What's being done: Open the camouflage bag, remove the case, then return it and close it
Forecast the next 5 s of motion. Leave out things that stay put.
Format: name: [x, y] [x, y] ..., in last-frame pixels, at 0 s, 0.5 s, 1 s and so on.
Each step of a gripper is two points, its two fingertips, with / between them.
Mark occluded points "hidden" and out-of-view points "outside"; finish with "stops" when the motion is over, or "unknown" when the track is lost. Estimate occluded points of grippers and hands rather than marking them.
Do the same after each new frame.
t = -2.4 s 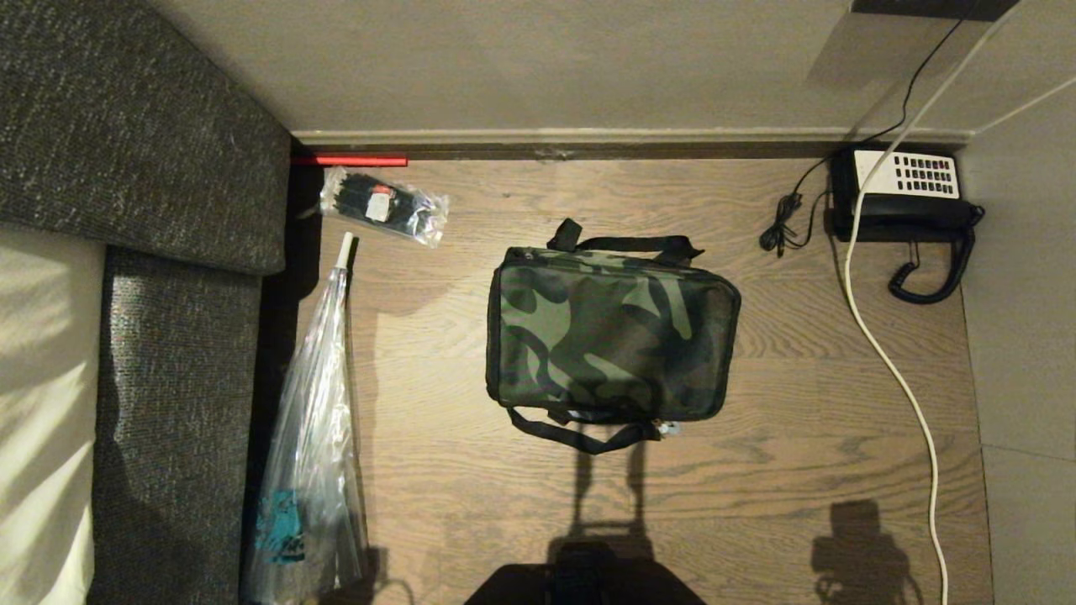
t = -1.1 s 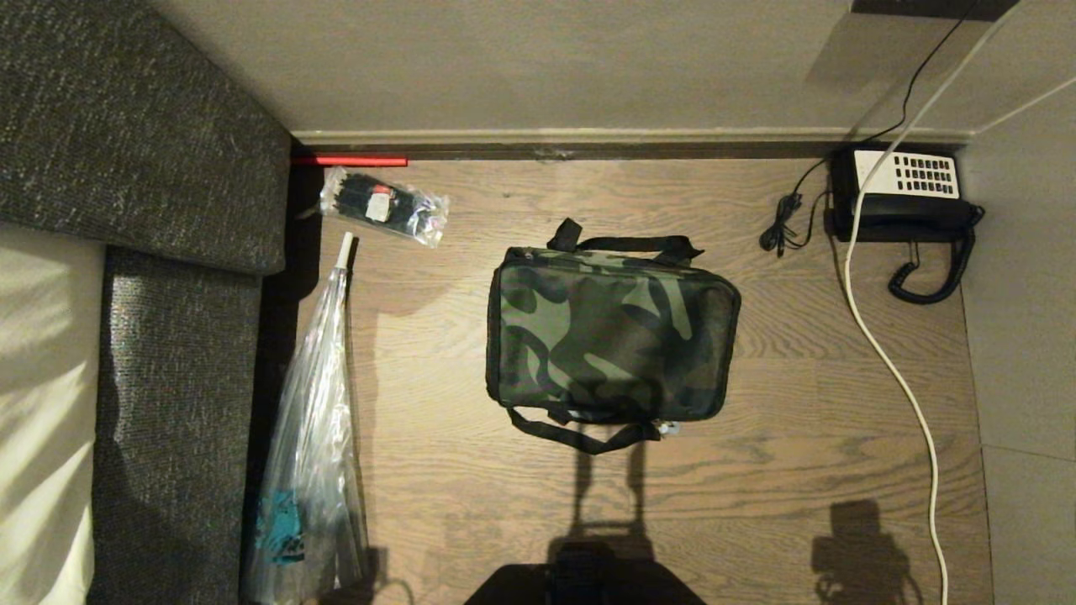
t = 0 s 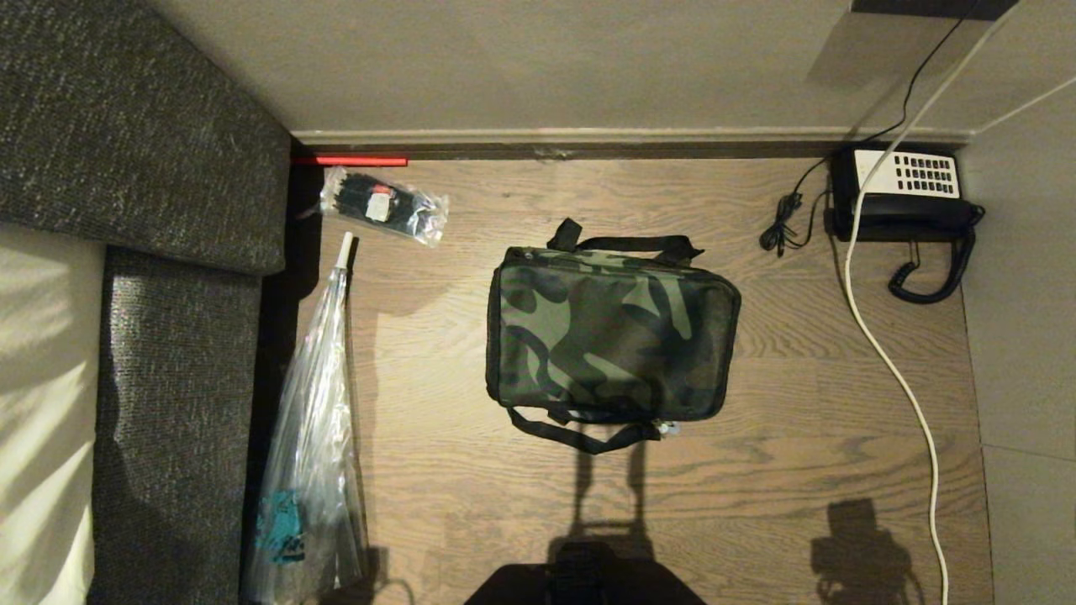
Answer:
robot's right gripper: outside outside [939, 480]/[941, 480] [723, 490]/[725, 490] [663, 521]/[692, 504] [613, 499]/[662, 466] [626, 482]/[680, 446] [624, 454]/[681, 420] [629, 436]/[687, 407] [621, 415]/[680, 392] [637, 412]/[665, 402]

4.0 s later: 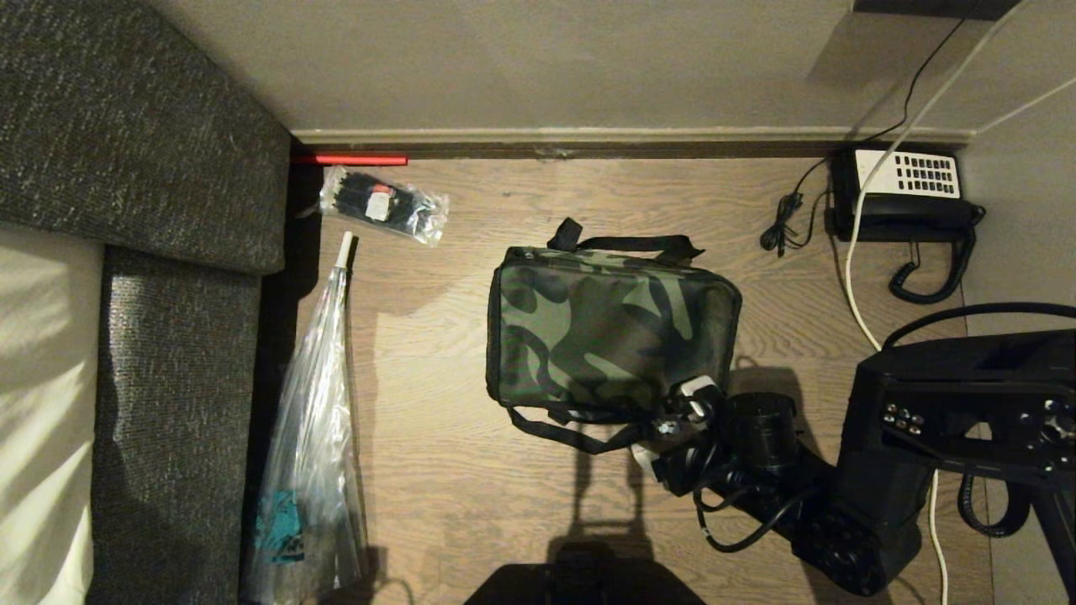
robot's right gripper: [629, 436]/[687, 407] [621, 415]/[680, 392] [637, 412]/[665, 402] [654, 408]/[656, 407] [667, 419]/[669, 418] [666, 423]/[668, 421] [649, 434]/[685, 414] [649, 425]/[699, 399] [665, 422]/[695, 406] [682, 421]/[684, 420] [678, 422]/[690, 416]

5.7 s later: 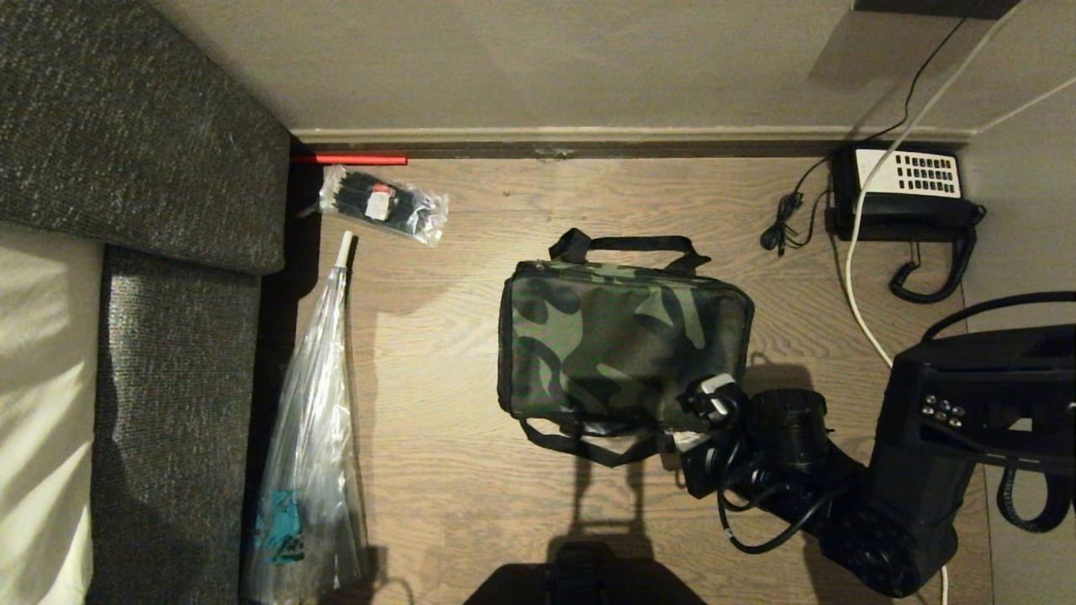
robot's right gripper: [672, 423]/[673, 422] [660, 432]/[688, 416] [646, 430]/[692, 405] [650, 421]/[682, 404] [668, 413]/[669, 413] [684, 410]/[685, 410] [689, 412]/[694, 409] [673, 423]/[711, 403] [671, 418]/[708, 400] [691, 411]/[693, 410] [699, 413]/[700, 412]

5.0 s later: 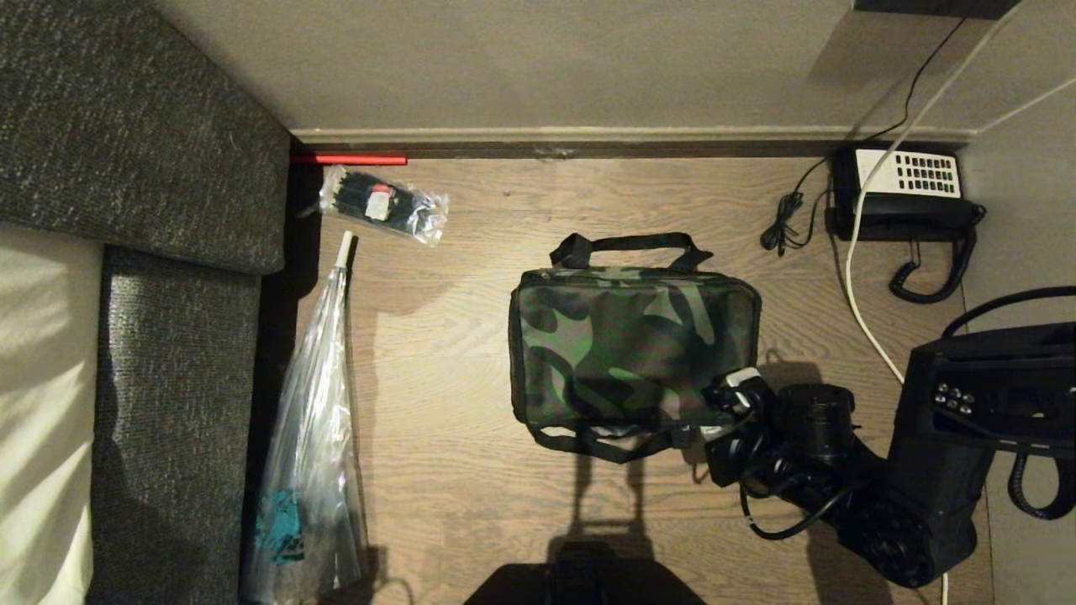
robot's right gripper: [699, 413]/[700, 412] [704, 416]/[705, 416] [701, 416]/[702, 415] [700, 411]/[702, 410] [687, 415]/[688, 414] [682, 412]/[684, 411] [689, 398]/[690, 397] [696, 392]/[697, 392] [715, 438]/[717, 437] [686, 435]/[720, 413] [686, 441]/[732, 409]

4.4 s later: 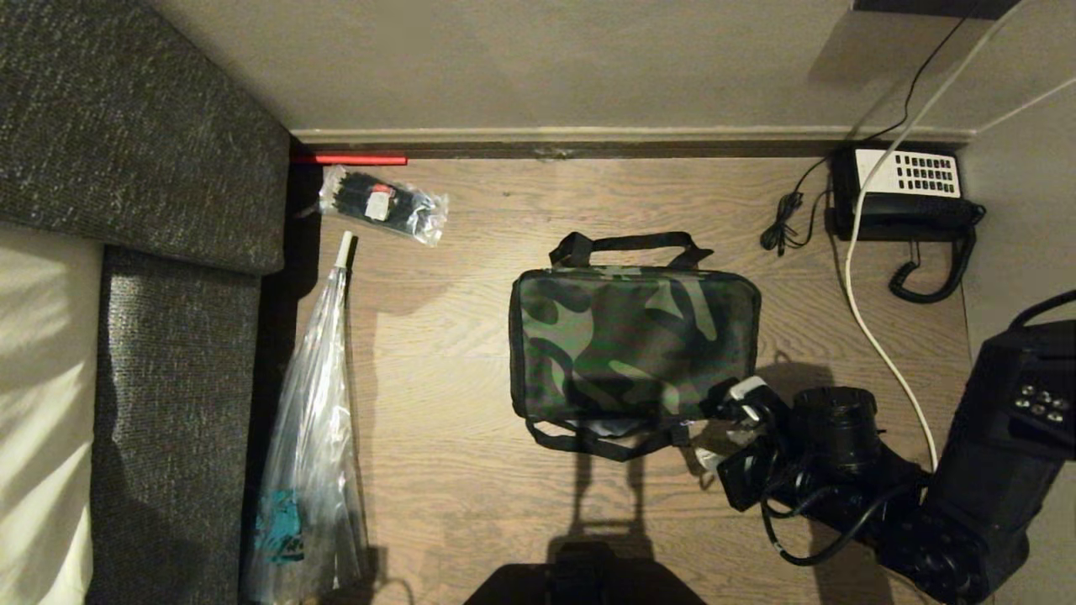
robot's right gripper: [694, 440]/[723, 422] [684, 439]/[729, 408] [677, 430]/[727, 397] [681, 428]/[733, 396] [673, 419]/[727, 390] [672, 410]/[728, 390] [678, 405]/[714, 392] [696, 400]/[697, 399] [710, 395]/[712, 394] [685, 410]/[706, 399] [669, 413]/[712, 391]

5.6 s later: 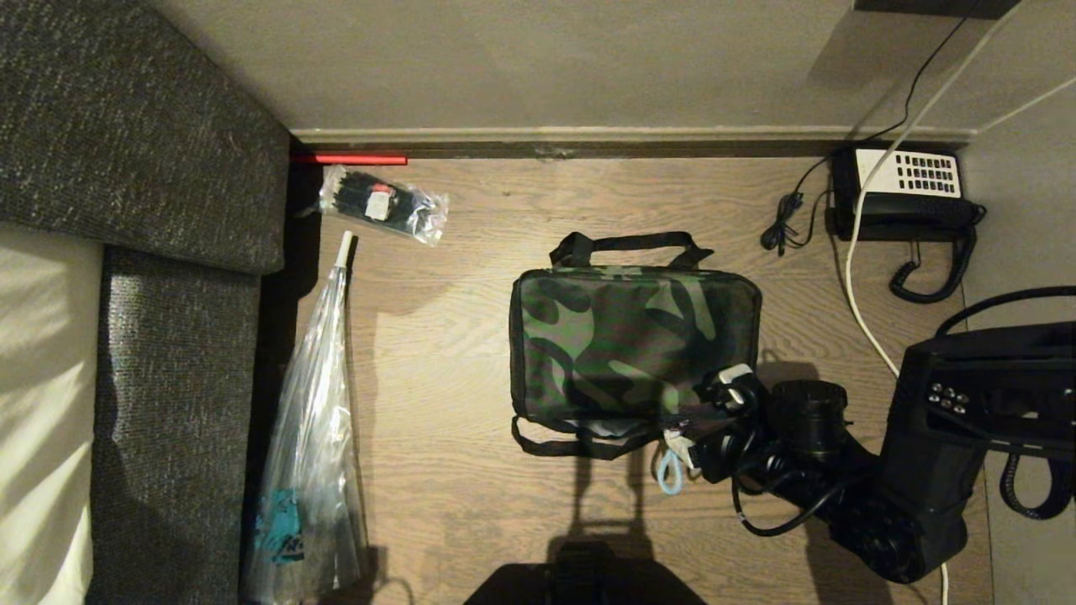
robot's right gripper: [662, 422]/[714, 396] [651, 443]/[704, 411] [638, 473]/[693, 440] [631, 475]/[687, 450] [624, 469]/[680, 446] [636, 456]/[659, 446] [650, 439]/[652, 438] [667, 438]/[669, 437] [684, 440]/[686, 439] [704, 435]/[706, 434] [712, 428]/[714, 427]

